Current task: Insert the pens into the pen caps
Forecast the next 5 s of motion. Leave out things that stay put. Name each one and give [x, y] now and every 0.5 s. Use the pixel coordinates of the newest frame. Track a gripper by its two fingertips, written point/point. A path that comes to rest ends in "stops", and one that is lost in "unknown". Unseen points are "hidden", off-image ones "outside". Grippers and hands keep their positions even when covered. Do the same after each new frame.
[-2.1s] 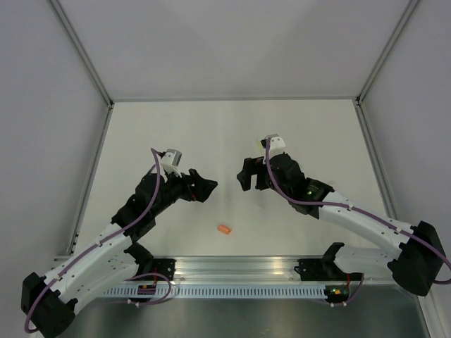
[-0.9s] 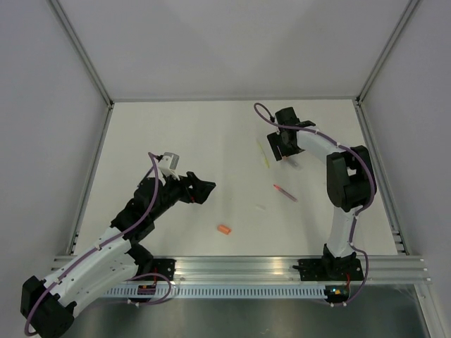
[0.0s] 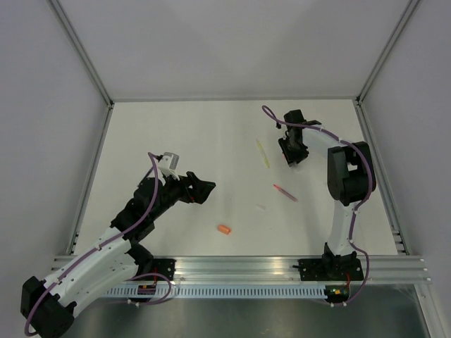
orange-tipped grey highlighter: [290, 160] hidden [288, 159] [247, 171] [228, 177] [227, 177] [228, 180] [229, 184] [228, 182] [227, 179] [225, 178]
robot's left gripper: [196, 179]/[214, 183] [196, 178]/[214, 182] [204, 176]/[221, 177] [215, 170]/[231, 170] [222, 168]/[232, 168] [228, 170]/[231, 170] [231, 173]/[232, 174] [233, 179]/[233, 180] [232, 182]/[233, 188] stops
robot's right gripper: [291, 165]/[297, 163] [293, 169]/[297, 168] [287, 165]/[291, 164] [245, 181]/[248, 180] [228, 188]/[231, 186] [225, 185]/[229, 183] [226, 198]/[231, 193] [224, 205]/[225, 203] [223, 201]/[223, 199] [220, 198]/[221, 196] [218, 200]/[219, 197]

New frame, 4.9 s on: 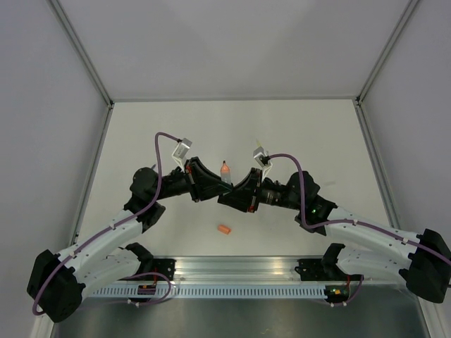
orange-tipped grey highlighter: [226, 178] [216, 177] [187, 186] [168, 195] [165, 197] [164, 198] [168, 199] [190, 199] [210, 199] stops
orange highlighter cap: [224, 230] [224, 230] [224, 230] [224, 230] [224, 230] hidden hidden hidden [226, 164] [217, 163] [212, 169]
robot's left gripper: [233, 184]/[233, 186] [222, 181]/[223, 183] [192, 191]/[194, 192] [175, 196]/[177, 197] [173, 199]/[174, 200] [171, 200]/[173, 201] [172, 200]/[174, 201] [195, 201]/[196, 202] [217, 203]/[217, 205] stops
robot's right gripper: [218, 199]/[219, 197] [236, 214]/[245, 204] [230, 223]/[238, 215] [220, 228]/[228, 219] [220, 232]/[226, 224] [221, 232]/[227, 225] [224, 227]/[224, 227] [238, 205]/[238, 205] [227, 160]/[227, 160] [217, 160]/[217, 160] [211, 166]/[211, 166]

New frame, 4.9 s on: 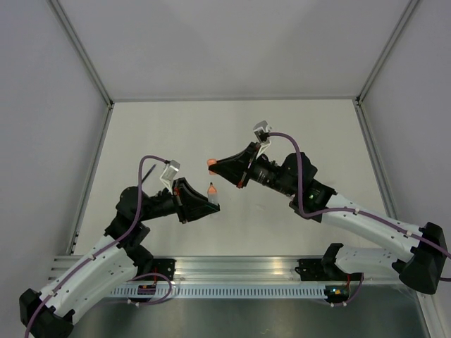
orange highlighter cap: [212, 167] [211, 179] [211, 186] [214, 188] [213, 190] [208, 186] stops
robot's left gripper: [220, 204]/[220, 206] [219, 207]/[219, 209] [219, 207]/[219, 209] [219, 208]/[219, 210] [217, 210]/[217, 212] [215, 205]/[215, 207] [213, 207]/[213, 209] stops
robot's right gripper: [212, 164]/[212, 164] [210, 177]/[210, 177] [209, 184]/[209, 184] [213, 187]/[213, 187] [212, 190]/[212, 189] [207, 202]/[211, 195] [204, 198]/[211, 186] [196, 191]/[203, 179] [194, 191]/[200, 181] [195, 191]/[200, 184] [199, 194]/[200, 190]

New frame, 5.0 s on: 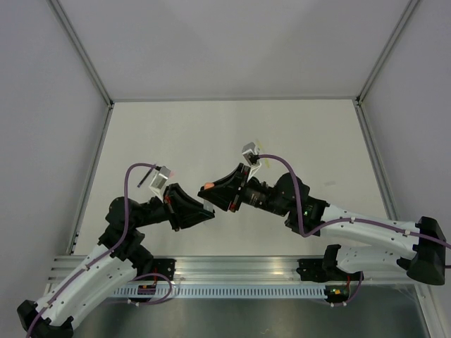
orange-tipped grey highlighter: [209, 204] [213, 198] [215, 198] [213, 201] [213, 201] [211, 204] [212, 205] [214, 208] [214, 206] [217, 206] [218, 186]
orange highlighter cap: [209, 189] [215, 183] [216, 182] [216, 187] [215, 186] [213, 190] [213, 191] [216, 194] [214, 192] [218, 192] [216, 174]
robot's left gripper: [215, 209]/[214, 211] [218, 202]/[218, 204] [222, 199]/[222, 201] [218, 204]/[218, 206] [218, 204]/[218, 206] [217, 208]/[217, 210] [217, 209]/[217, 211] [218, 213]/[218, 215] [220, 212]/[220, 213] [221, 211]/[221, 213] [223, 191]/[224, 192]
robot's right gripper: [199, 193]/[200, 190] [204, 186]/[205, 183] [204, 185]/[206, 182] [205, 189]/[207, 186] [204, 189]/[207, 185] [201, 187]/[213, 177] [203, 183]/[207, 178] [205, 189]/[207, 187] [203, 188]/[204, 186] [207, 189]/[209, 187] [219, 158]/[231, 155]

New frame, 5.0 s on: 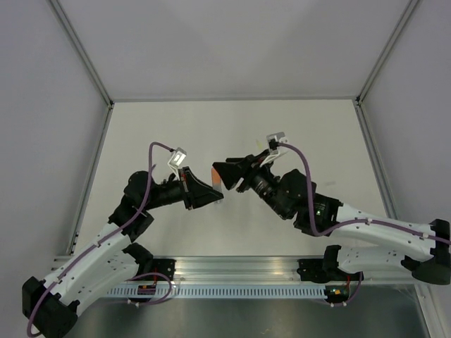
orange-tipped grey highlighter: [217, 187] [230, 168] [230, 173] [237, 173] stops
orange highlighter cap: [216, 175] [229, 157] [230, 163] [234, 163] stops
slim red pen: hidden [285, 193] [285, 193] hidden [285, 193] [285, 193] [285, 193] [282, 193] [268, 190] [237, 196] [230, 195]
robot's left gripper: [223, 192]/[223, 193] [234, 171]/[236, 171] [231, 177]/[234, 176] [218, 181]/[235, 176] [209, 188]/[226, 188] [207, 191]/[225, 193] [205, 188]/[223, 190] [202, 187]/[220, 189] [210, 190]/[226, 192] [222, 180]/[233, 181] [232, 179]/[232, 179]
robot's right gripper: [214, 163]/[226, 159] [261, 166]/[276, 164] [261, 170]/[277, 167] [255, 165]/[271, 161] [272, 171]/[287, 167] [276, 184]/[288, 181] [281, 193]/[289, 191] [283, 193]/[283, 193] [268, 188]/[268, 188] [235, 194]/[235, 194] [229, 193]/[229, 193]

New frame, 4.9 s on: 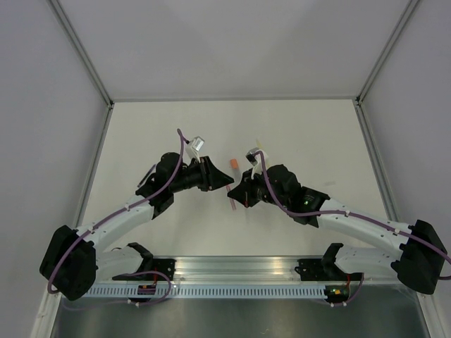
slim red pen: [230, 195] [230, 197] [230, 198] [252, 176] [261, 174] [264, 175] [264, 175] [265, 175] [264, 175] [248, 186] [240, 190]
small translucent pink pen cap: hidden hidden hidden hidden hidden [169, 175] [169, 175] [169, 175] [169, 175] [204, 155] [220, 164]
robot's left gripper: [229, 179]/[233, 179] [232, 182]/[232, 182] [231, 183]/[234, 182] [212, 161]/[228, 161] [186, 168]/[192, 150] [174, 176]/[174, 163] [169, 181]/[168, 169] [168, 182]/[168, 174] [168, 177]/[168, 177] [201, 153]/[201, 153] [232, 164]/[232, 164]
robot's right gripper: [229, 193]/[229, 193] [227, 199]/[231, 196] [229, 204]/[229, 204] [253, 181]/[253, 181] [261, 179]/[261, 179] [262, 181]/[262, 181] [263, 182]/[263, 182] [263, 182]/[263, 182] [263, 182]/[263, 182] [247, 194]/[247, 194] [233, 202]/[233, 202]

